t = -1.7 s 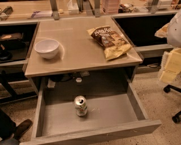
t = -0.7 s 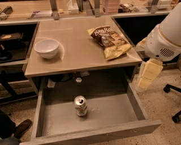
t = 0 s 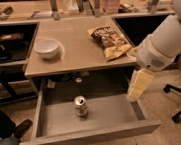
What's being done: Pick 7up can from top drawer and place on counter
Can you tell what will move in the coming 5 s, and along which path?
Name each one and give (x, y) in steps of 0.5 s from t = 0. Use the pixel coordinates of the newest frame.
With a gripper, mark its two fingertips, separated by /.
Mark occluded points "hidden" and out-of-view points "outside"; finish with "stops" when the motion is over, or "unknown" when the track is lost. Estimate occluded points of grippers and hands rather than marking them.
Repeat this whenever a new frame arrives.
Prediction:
gripper with yellow fingers: (131, 99)/(127, 54) (109, 115)/(108, 70) (100, 121)/(100, 77) (95, 122)/(98, 79) (86, 121)/(94, 83) (83, 121)/(94, 87) (78, 120)/(90, 88) (72, 120)/(85, 89) (67, 120)/(81, 90) (69, 113)/(77, 95) (70, 110)/(75, 98)

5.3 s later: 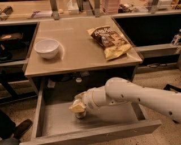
7up can: (79, 108) (79, 108) (79, 106) (80, 98) (83, 84) (85, 70) (87, 56) (86, 49) (84, 45) (81, 46) (78, 45)
gripper with yellow fingers: (70, 109)/(75, 98) (70, 109)/(75, 98) (69, 106)/(74, 96) (68, 98)/(74, 87) (70, 83)/(75, 73) (72, 67)/(77, 59) (75, 52)/(80, 44) (75, 44)/(80, 37) (74, 40)/(79, 34) (72, 39)/(77, 34) (70, 39)/(74, 33)

